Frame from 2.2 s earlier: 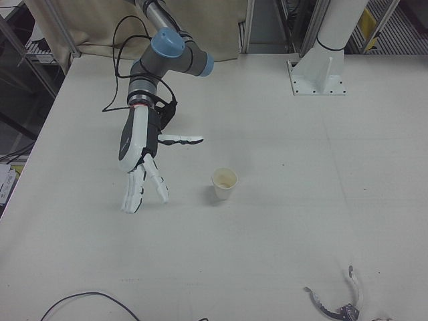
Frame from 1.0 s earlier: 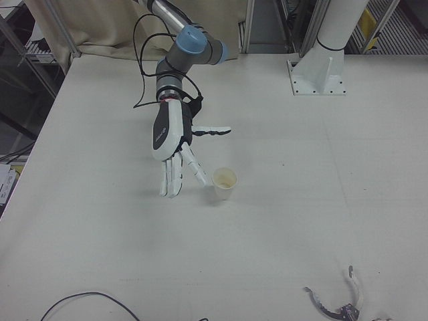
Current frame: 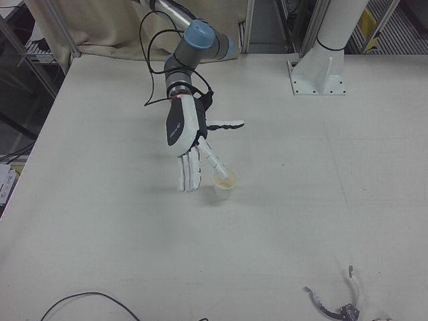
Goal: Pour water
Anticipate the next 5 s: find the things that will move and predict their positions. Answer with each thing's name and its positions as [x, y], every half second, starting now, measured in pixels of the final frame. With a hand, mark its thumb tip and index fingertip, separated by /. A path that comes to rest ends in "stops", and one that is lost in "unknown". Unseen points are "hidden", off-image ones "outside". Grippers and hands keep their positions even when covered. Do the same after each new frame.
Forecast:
left robot hand: [244, 122]/[226, 178] [246, 121]/[229, 177] [248, 121]/[232, 176] [247, 122]/[230, 177] [246, 125]/[230, 180] [243, 131]/[225, 185] [238, 139]/[216, 191] [233, 146]/[208, 197] [236, 152]/[211, 202] [242, 157]/[220, 206] [249, 162]/[229, 209]

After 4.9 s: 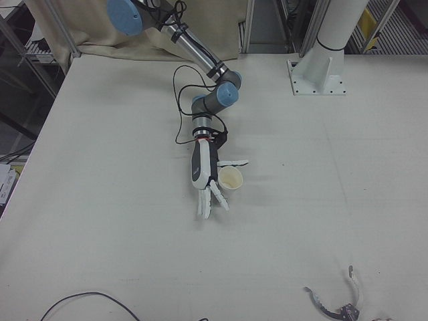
white stacked paper cup: [230, 182] [233, 181] [236, 179] [238, 178] [240, 175] [268, 162] [299, 148] [330, 133] [351, 136] [353, 135] [308, 158]
left robot hand: [248, 162]/[228, 210] [251, 164]/[233, 202] [254, 167]/[238, 194] [255, 169]/[243, 190] [252, 169]/[247, 189] [277, 155]/[281, 175] [306, 140]/[320, 160] [335, 125]/[358, 144] [354, 127]/[377, 143] [355, 127]/[378, 146] [311, 152]/[323, 178]

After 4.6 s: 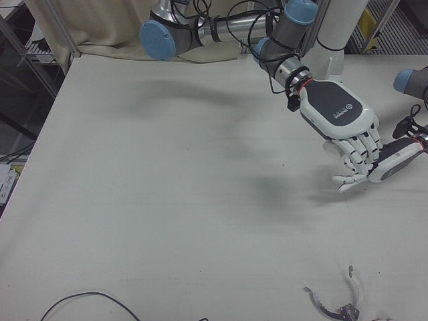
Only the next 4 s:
white stacked paper cup: [352, 135] [300, 163] [268, 177] [249, 184] [235, 189] [231, 191] [227, 194] [217, 200] [207, 207]
left robot hand: [354, 127]/[377, 147] [302, 157]/[313, 184] [273, 173]/[277, 200] [257, 180]/[257, 202] [245, 185]/[242, 205] [241, 186]/[238, 207] [238, 188]/[233, 209] [233, 188]/[224, 214] [229, 189]/[214, 219]

